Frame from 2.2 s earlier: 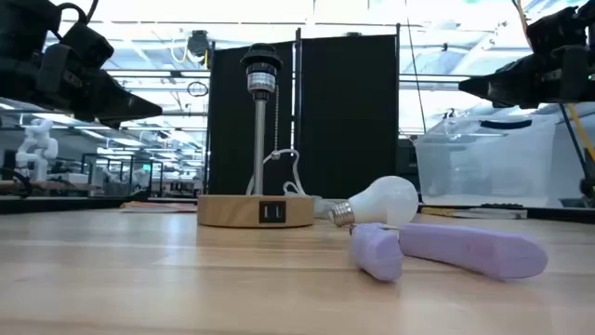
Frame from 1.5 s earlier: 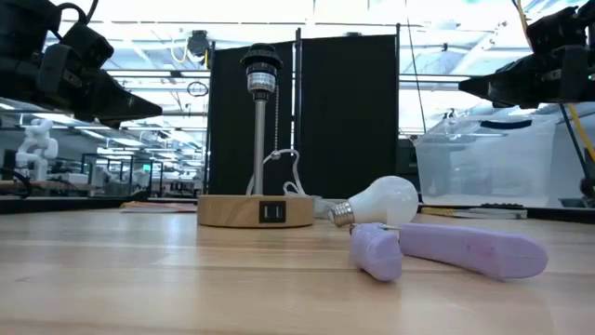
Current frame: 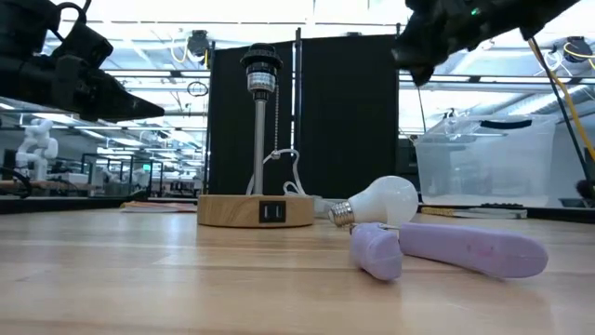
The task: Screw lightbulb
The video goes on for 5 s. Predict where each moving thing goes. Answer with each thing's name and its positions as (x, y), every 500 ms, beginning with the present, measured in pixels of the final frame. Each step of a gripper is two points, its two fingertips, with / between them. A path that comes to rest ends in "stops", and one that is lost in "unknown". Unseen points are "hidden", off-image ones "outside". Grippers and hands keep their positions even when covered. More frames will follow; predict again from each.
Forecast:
white light bulb: (379, 204) (379, 204) (379, 204) (379, 204) (379, 204) (379, 204) (379, 204) (379, 204) (379, 204) (379, 193) (378, 175)
robot's left gripper: (164, 115)/(164, 115) (168, 99)/(168, 99) (169, 75)/(169, 75) (161, 18)/(161, 18) (169, 52)/(169, 52) (178, 113)/(177, 107) (197, 138)/(193, 125) (236, 153)/(236, 147) (251, 177)/(254, 175) stops
robot's right gripper: (366, 63)/(366, 63) (381, 106)/(381, 106) (371, 101)/(371, 101) (383, 111)/(383, 111) (399, 159)/(391, 163) (402, 152)/(382, 165) (398, 178)/(378, 182) (388, 176)/(370, 177) (397, 178)/(375, 178) (394, 223)/(372, 211) (387, 225)/(370, 215)

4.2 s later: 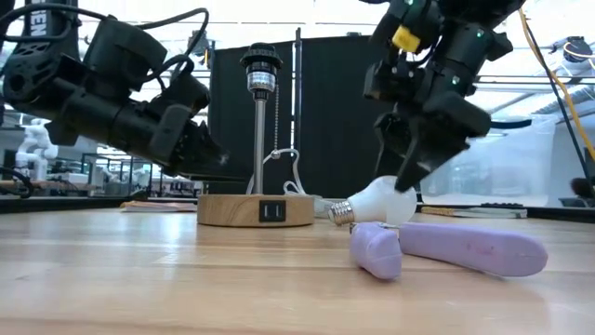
white light bulb: (379, 204) (379, 186) (378, 168) (373, 127) (364, 65) (354, 36) (349, 27) (347, 21) (346, 17) (349, 18) (352, 19)
lamp with wooden base: (258, 154) (258, 154) (258, 154) (258, 154) (258, 154) (263, 151) (279, 151) (301, 153) (320, 156) (325, 157) (331, 158)
robot's left gripper: (251, 176)/(255, 174) (252, 175)/(256, 173) (252, 174)/(257, 172) (257, 163)/(263, 158) (287, 146)/(293, 139) (298, 141)/(306, 133) (306, 179)/(314, 177) (329, 180)/(330, 180) (365, 186)/(366, 186) (371, 189)/(372, 189) (371, 190)/(372, 190)
robot's right gripper: (396, 192)/(374, 186) (390, 228)/(369, 214) (388, 214)/(371, 206) (380, 139)/(363, 133) (377, 83)/(360, 75) (363, 52)/(345, 43) (356, 43)/(337, 33) (357, 43)/(339, 33) (362, 36)/(342, 23) (371, 36)/(346, 22) (364, 39)/(337, 24)

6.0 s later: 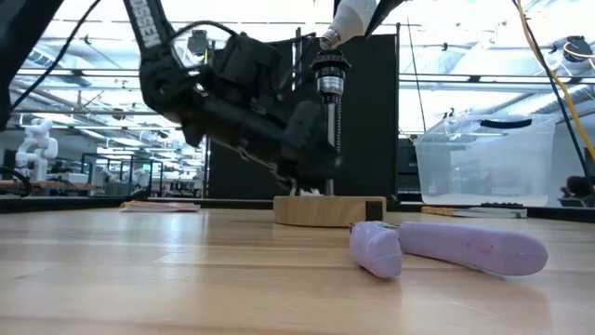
white light bulb: (352, 18) (352, 15) (352, 13) (353, 14) (351, 20) (348, 24) (344, 26) (342, 56) (347, 105) (352, 157) (356, 198)
robot's left gripper: (351, 182)/(361, 175) (301, 149)/(309, 143) (282, 62)/(287, 52) (297, 31)/(301, 16) (302, 30)/(306, 15) (303, 36)/(306, 22) (302, 38)/(306, 23) (302, 40)/(306, 26) (301, 42)/(305, 28) (299, 49)/(303, 37) (299, 50)/(302, 39)
robot's right gripper: (363, 38)/(337, 22) (363, 37)/(337, 21) (365, 31)/(337, 15) (367, 34)/(338, 18) (364, 41)/(334, 27) (359, 48)/(329, 34) (356, 48)/(325, 33) (359, 49)/(321, 31) (356, 46)/(325, 25) (362, 61)/(355, 44) (361, 41)/(358, 26)

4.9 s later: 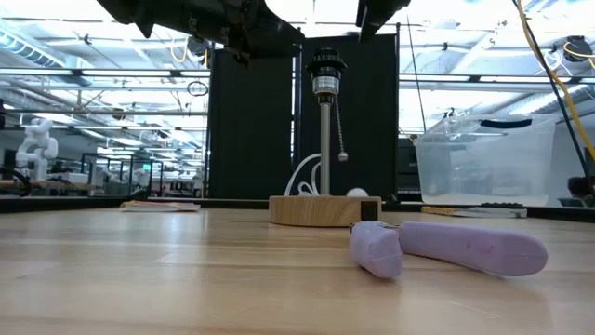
robot's left gripper: (299, 50)/(302, 39) (299, 50)/(302, 39) (287, 58)/(292, 49) (278, 44)/(283, 33) stops
robot's right gripper: (361, 42)/(358, 27) (362, 40)/(360, 26) (358, 64)/(366, 57) (348, 117)/(364, 124) (337, 162)/(356, 166) (346, 187)/(365, 189) (338, 194)/(358, 198) (335, 193)/(355, 197) (333, 193)/(353, 196) (337, 205)/(357, 205) (337, 204)/(356, 205)

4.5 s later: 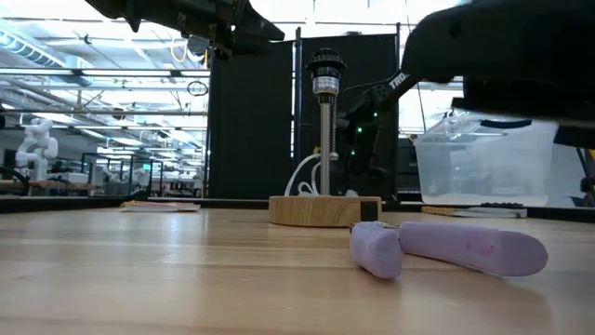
white light bulb: (351, 199) (352, 199) (353, 173) (354, 148) (355, 122) (361, 36) (348, 8) (337, 8) (333, 13) (332, 16) (331, 18)
robot's right gripper: (337, 205)/(357, 205) (337, 204)/(356, 205) (340, 205)/(355, 205) (340, 188)/(353, 188) (347, 118)/(359, 121) (359, 20)/(366, 35) outside/(352, 10) outside/(338, 12) outside/(335, 23) (331, 3)/(336, 29) (331, 12)/(335, 38)

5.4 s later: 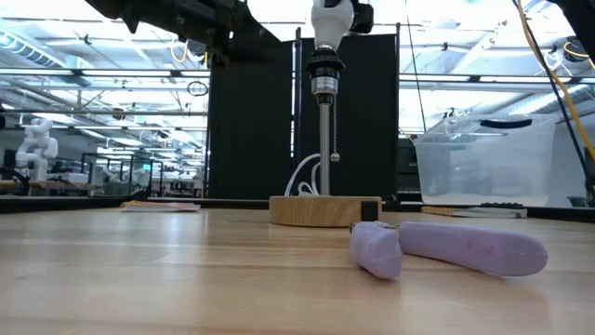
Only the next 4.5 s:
white light bulb: (331, 20) (324, 22) (320, 22) stops
lamp with wooden base: (325, 156) (317, 156) (312, 156) stops
robot's left gripper: (274, 57)/(280, 45) (282, 29)/(284, 17) (295, 47)/(296, 35) (311, 51)/(315, 32) (320, 54)/(325, 36) (322, 51)/(325, 43) stops
robot's right gripper: (327, 13)/(331, 39) (319, 12)/(322, 37) (317, 11)/(320, 36) (318, 11)/(320, 36) (317, 11)/(320, 36) (318, 9)/(320, 35) (322, 3)/(319, 35) outside/(315, 18) outside outside

